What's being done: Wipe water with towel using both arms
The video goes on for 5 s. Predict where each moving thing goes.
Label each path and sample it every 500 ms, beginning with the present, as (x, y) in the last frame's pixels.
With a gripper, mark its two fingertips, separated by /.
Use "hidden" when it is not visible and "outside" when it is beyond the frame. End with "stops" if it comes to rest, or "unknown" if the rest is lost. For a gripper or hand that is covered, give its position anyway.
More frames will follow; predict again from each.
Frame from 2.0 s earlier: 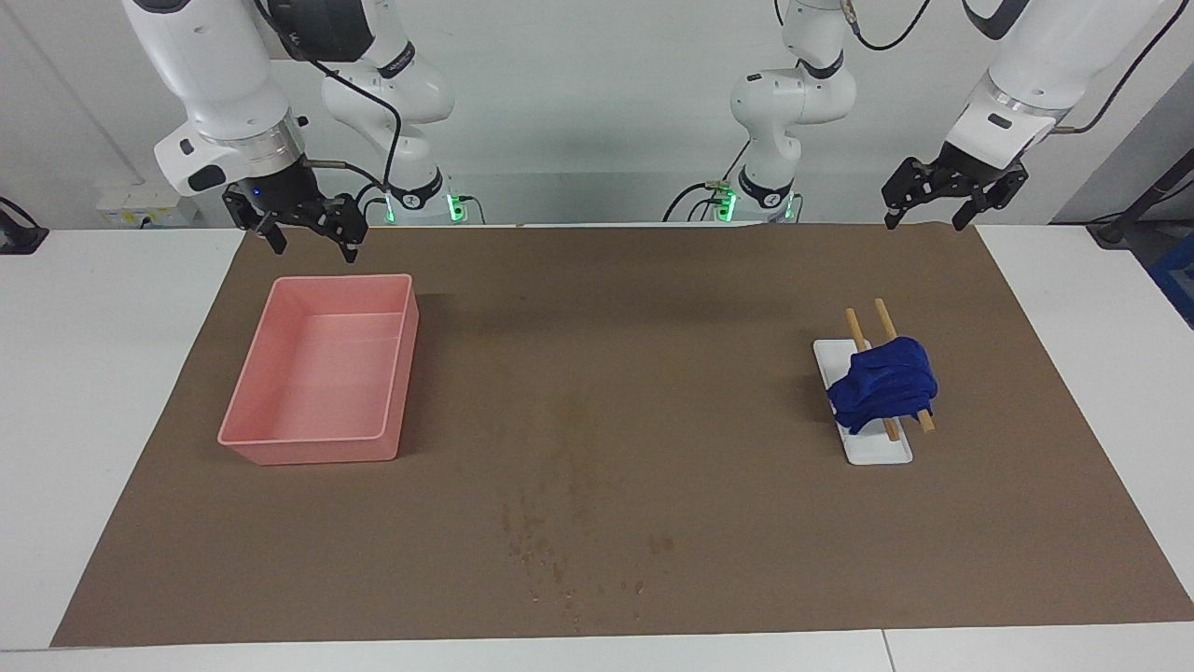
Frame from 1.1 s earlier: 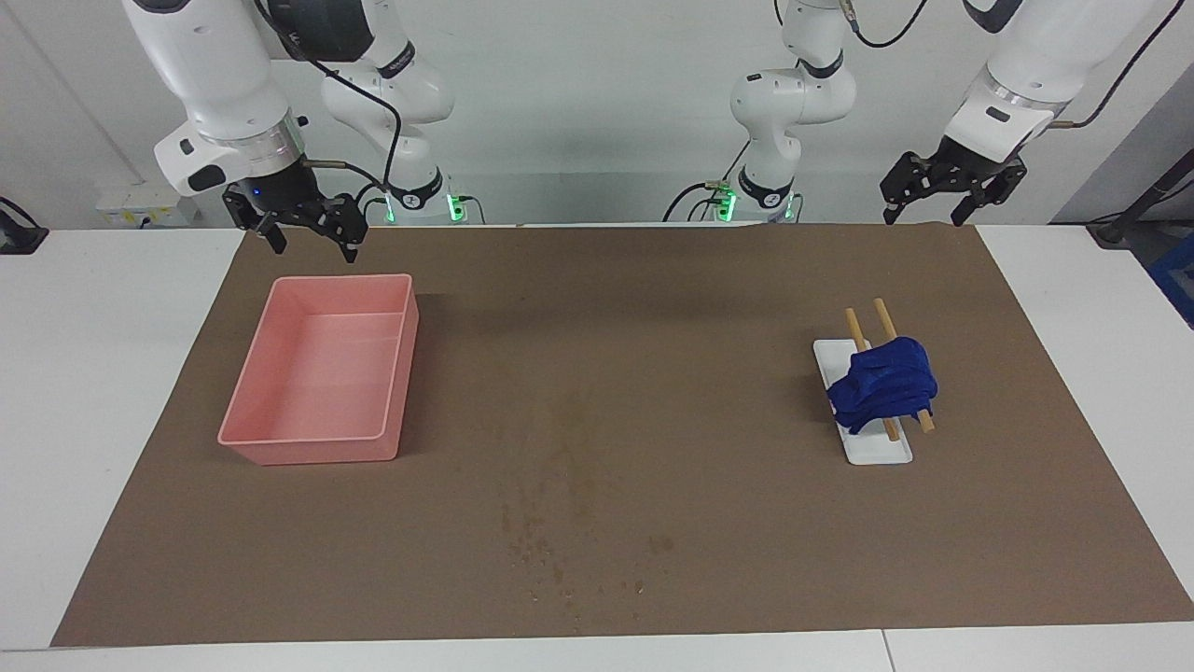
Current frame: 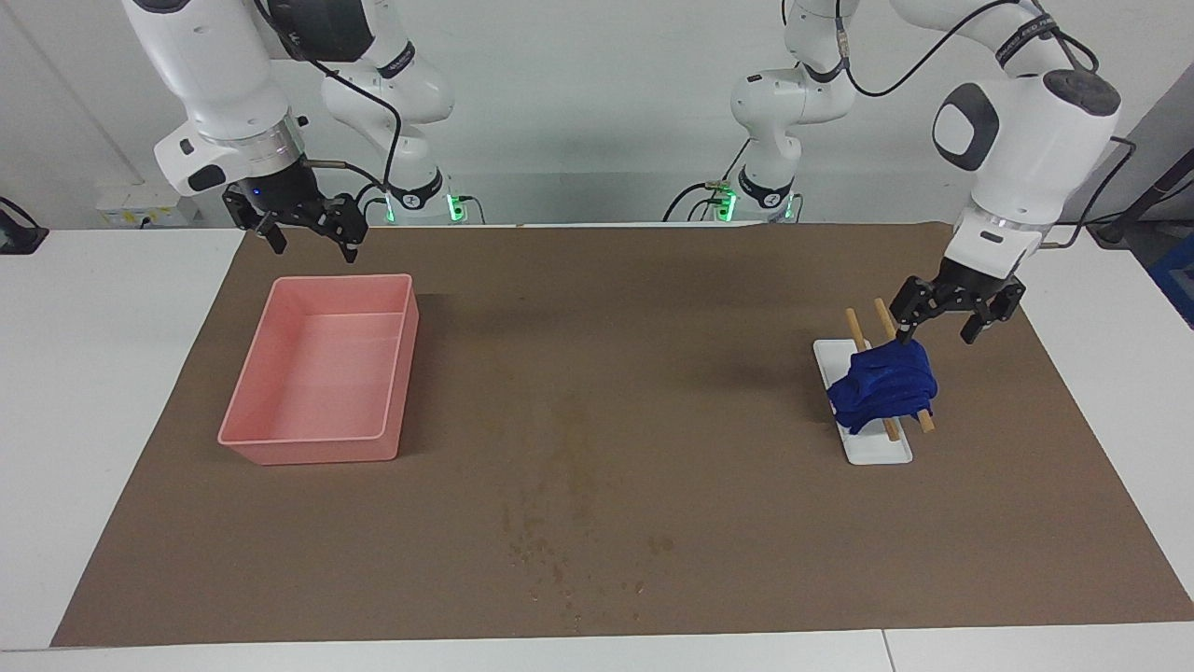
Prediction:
blue towel: (882, 383) (882, 383) (882, 384) (884, 384) (891, 375) (870, 347) (827, 324) (780, 310) (749, 317) (742, 331) (745, 337)
robot's left gripper: (907, 342)/(967, 339) (907, 381)/(960, 374) (900, 389)/(942, 382) (916, 389)/(929, 387) (925, 376)/(932, 375) (906, 339)/(911, 337) (859, 317)/(860, 313) (817, 304)/(815, 298) (784, 307)/(781, 301) (780, 327)/(775, 321) (783, 325)/(778, 319)

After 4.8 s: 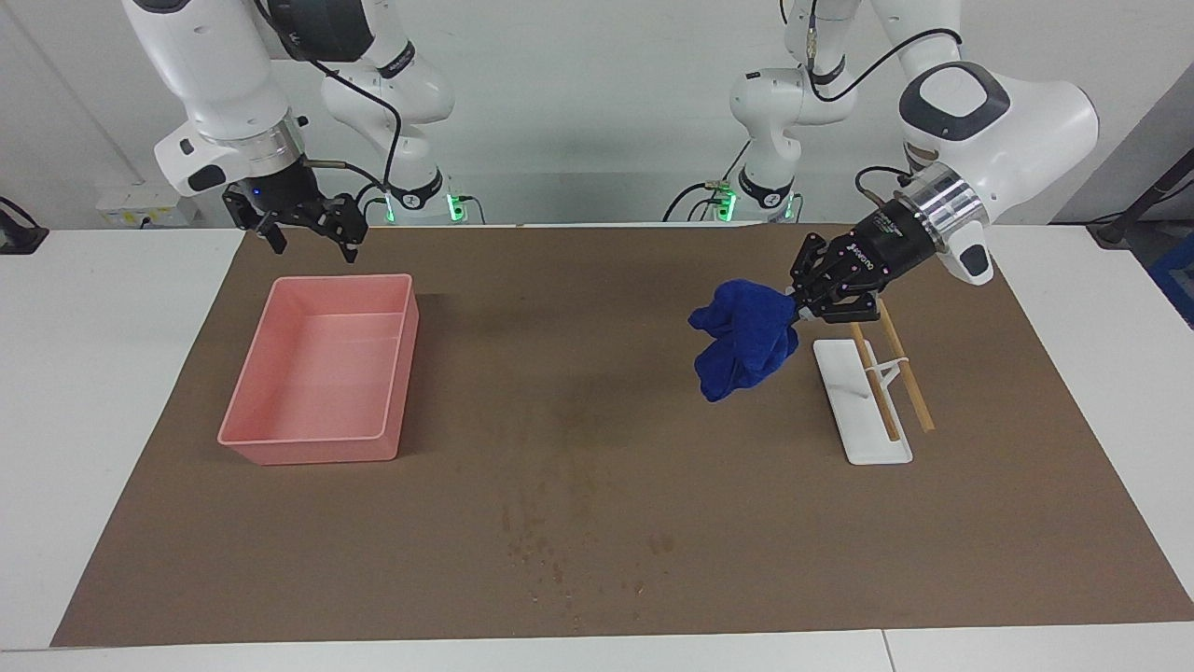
blue towel: (744, 336) (746, 339) (737, 338) (731, 339) (736, 343) (734, 343) (728, 343) (712, 332) (687, 319) (659, 306) (649, 304)
robot's left gripper: (783, 325)/(778, 318) (785, 328)/(780, 321) (773, 325)/(768, 318) (770, 326)/(765, 319) (775, 329)/(770, 322) (772, 330)/(766, 323) (768, 330)/(763, 323) (755, 325)/(749, 318) (707, 279)/(703, 272) (676, 280)/(672, 274) (669, 283)/(665, 277)
robot's right gripper: (284, 248)/(350, 257) (284, 248)/(350, 257) (284, 248)/(350, 257) (284, 248)/(350, 257) (284, 248)/(350, 257) (285, 233)/(350, 242) (358, 230)/(406, 246) (505, 234)/(528, 264) (582, 266)/(598, 301) (643, 262)/(659, 302) (651, 280)/(658, 301)

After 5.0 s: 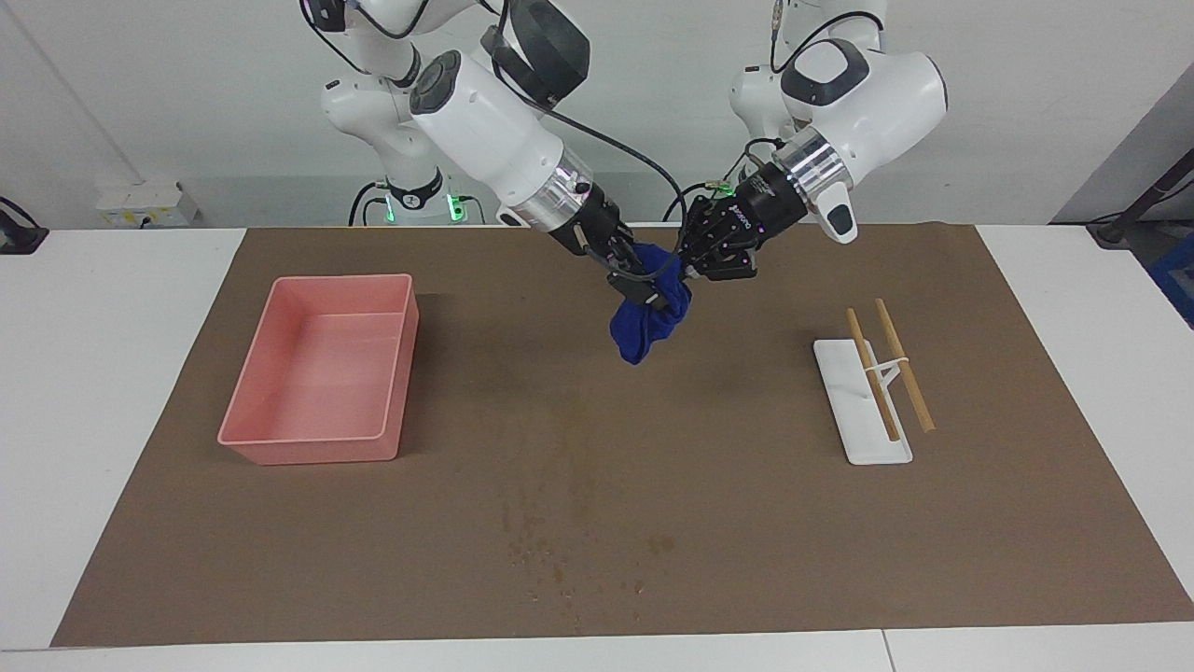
blue towel: (649, 304) (647, 302) (622, 304) (556, 309) (523, 364) (548, 421) (583, 462) (606, 448) (594, 425) (563, 401) (543, 388)
robot's left gripper: (669, 283)/(666, 277) (674, 282)/(667, 271) (733, 300)/(695, 255) (792, 318)/(763, 286) (792, 316)/(798, 293) (842, 294)/(883, 283) (870, 251)/(936, 255) (880, 231)/(946, 237) (877, 231)/(942, 237) (875, 239)/(939, 242) (875, 244)/(939, 245)
robot's right gripper: (651, 280)/(658, 301) (651, 282)/(657, 298) (627, 284)/(633, 301) (561, 284)/(567, 301) (517, 336)/(528, 350) (569, 417)/(582, 429) (584, 450)/(598, 461) (606, 430)/(622, 439) (587, 399)/(602, 407) (556, 379)/(570, 388) (528, 358)/(542, 368)

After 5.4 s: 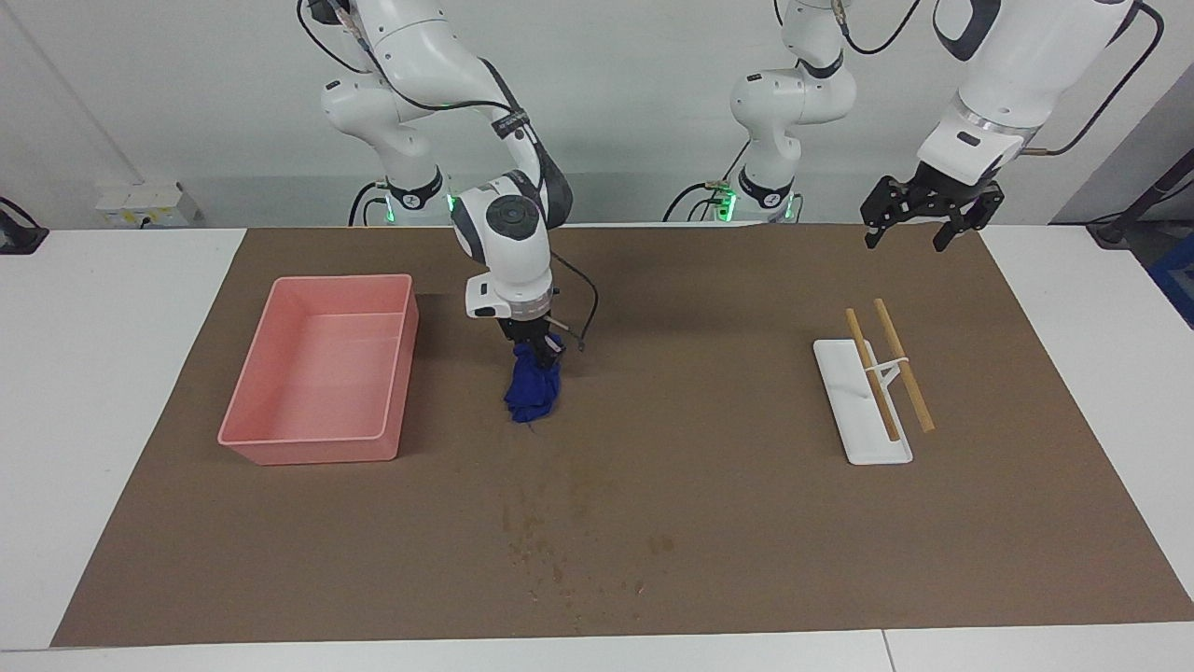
blue towel: (534, 381) (533, 381) (531, 381) (512, 362) (412, 337) (354, 340) (345, 346) (354, 347) stops
robot's right gripper: (527, 358)/(541, 368) (527, 358)/(541, 368) (529, 355)/(544, 366) (492, 325)/(508, 336) (403, 308)/(421, 319) (322, 323)/(342, 328) (334, 331)/(353, 334) (307, 326)/(357, 334) (267, 292)/(328, 299) (261, 250)/(327, 256) (259, 246)/(325, 253)

